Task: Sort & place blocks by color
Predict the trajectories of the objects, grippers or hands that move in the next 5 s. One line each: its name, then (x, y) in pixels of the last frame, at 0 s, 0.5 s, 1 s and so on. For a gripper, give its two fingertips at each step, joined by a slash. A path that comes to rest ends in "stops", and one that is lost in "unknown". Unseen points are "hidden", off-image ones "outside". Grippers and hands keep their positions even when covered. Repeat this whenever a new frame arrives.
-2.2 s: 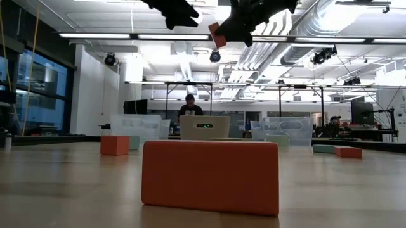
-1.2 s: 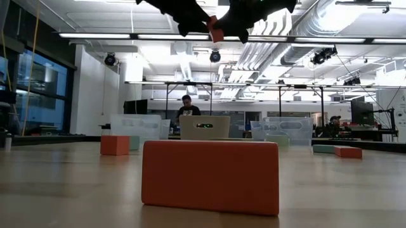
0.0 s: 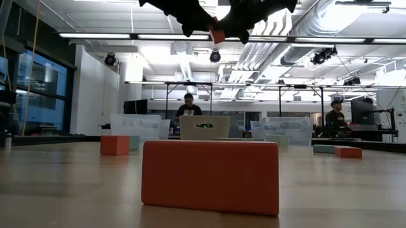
red rectangular block: (216, 30) (213, 53) (210, 76) (207, 98) (205, 127) (204, 132) stops
robot's left gripper: (215, 28)/(215, 25) (213, 30)/(213, 28) (205, 49)/(206, 48) (207, 95)/(208, 94) (205, 121)/(206, 121) (204, 126)/(204, 125) (201, 127)/(203, 127) (202, 118)/(204, 117) (192, 96)/(195, 95) (185, 66)/(188, 63) (168, 54)/(171, 49)
robot's right gripper: (214, 30)/(214, 35) (213, 32)/(217, 42) (220, 29)/(226, 39) (225, 28)/(232, 38) (226, 29)/(233, 39) (226, 29)/(233, 39) (226, 29)/(233, 40) (226, 29)/(233, 39) (239, 41)/(246, 53) (255, 45)/(263, 58) (265, 39)/(269, 55)

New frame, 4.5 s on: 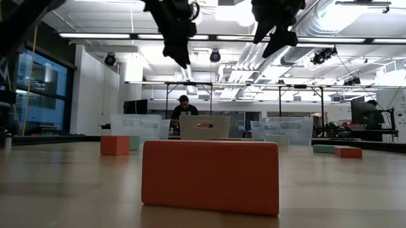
robot's left gripper: (185, 66)/(188, 63) (168, 54)/(171, 49) (175, 48)/(177, 42) (179, 44)/(180, 37) (184, 36)/(184, 28) (185, 33)/(185, 25) (185, 33)/(185, 24) (185, 33)/(185, 24) (185, 33)/(185, 24) (185, 33)/(185, 24) (183, 39)/(183, 34)
robot's right gripper: (255, 45)/(263, 58) (265, 39)/(269, 55) (310, 27)/(301, 47) outside/(342, 31) outside outside outside outside outside outside (346, 105)/(343, 104)

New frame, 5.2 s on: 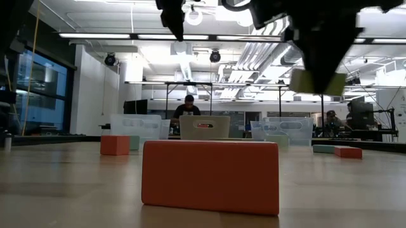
yellow-green block: (317, 82) (278, 60) (268, 72) (266, 87) (269, 103) (271, 119) (274, 133) stops
robot's left gripper: (182, 41)/(182, 35) (180, 44)/(181, 39) (179, 45)/(180, 41) (179, 45)/(180, 41) (179, 45)/(180, 41) (179, 45)/(180, 41) (179, 45)/(180, 41) (179, 45)/(180, 41) (183, 44)/(184, 40) (171, 49)/(175, 43) (170, 44)/(175, 35)
robot's right gripper: (318, 93)/(316, 92) (275, 67)/(275, 67) (264, 76)/(265, 76) (262, 90)/(262, 90) (270, 118)/(271, 118) (275, 134)/(275, 134) (272, 139)/(272, 139) (272, 141)/(273, 141) (271, 137)/(273, 137) (262, 115)/(264, 116) (255, 97)/(256, 97)

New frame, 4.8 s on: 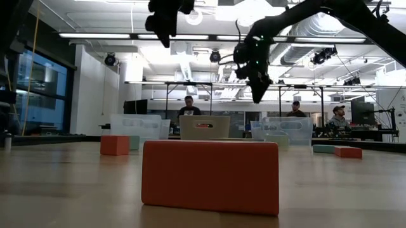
robot's left gripper: (168, 47)/(174, 39) (151, 58)/(155, 52) (111, 67)/(114, 61) (70, 80)/(70, 73) (29, 107)/(25, 96) outside outside outside outside (109, 107)/(111, 105) (151, 93)/(154, 91)
robot's right gripper: (255, 103)/(257, 104) (258, 90)/(260, 91) (258, 86)/(261, 87) (249, 67)/(252, 68) (243, 57)/(245, 59) stops

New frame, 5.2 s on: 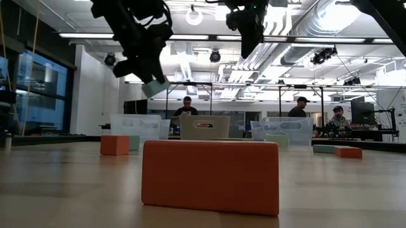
teal block: (155, 87) (157, 85) (145, 89) (147, 100) (148, 123) (145, 138) stops
robot's left gripper: (160, 87)/(163, 85) (158, 83)/(161, 82) (145, 86)/(148, 85) (148, 94)/(150, 94) (147, 121)/(149, 121) (145, 130)/(147, 129) (145, 131)/(149, 130) (144, 125)/(150, 124) (147, 100)/(152, 99) (148, 79)/(152, 76) (147, 73)/(151, 69)
robot's right gripper: (243, 57)/(244, 59) (240, 57)/(242, 59) (237, 56)/(239, 58) (236, 56)/(239, 58) (236, 56)/(239, 58) (236, 56)/(239, 58) (237, 56)/(240, 58) (235, 49)/(239, 52) (229, 33)/(233, 38) (230, 16)/(235, 24) outside/(234, 9)

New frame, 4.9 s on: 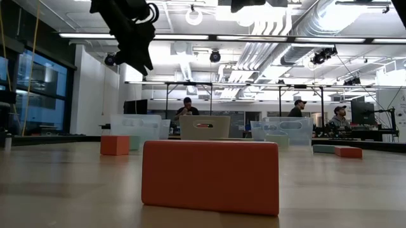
red rectangular block: (210, 177) (210, 177) (210, 177) (210, 177) (210, 177) (210, 175) (205, 158) (194, 106) (196, 95) (198, 85) (198, 83)
robot's left gripper: (147, 73)/(151, 70) (142, 73)/(145, 69) (126, 77)/(129, 74) (123, 77)/(126, 74) (124, 78)/(126, 74) stops
robot's right gripper: outside/(234, 12) outside outside/(213, 26) (228, 37)/(223, 94) (232, 146)/(233, 156) (225, 176)/(230, 172) (214, 168)/(220, 167) (205, 103)/(209, 105) (200, 71)/(202, 72) (203, 74)/(205, 74) (196, 81)/(199, 82)

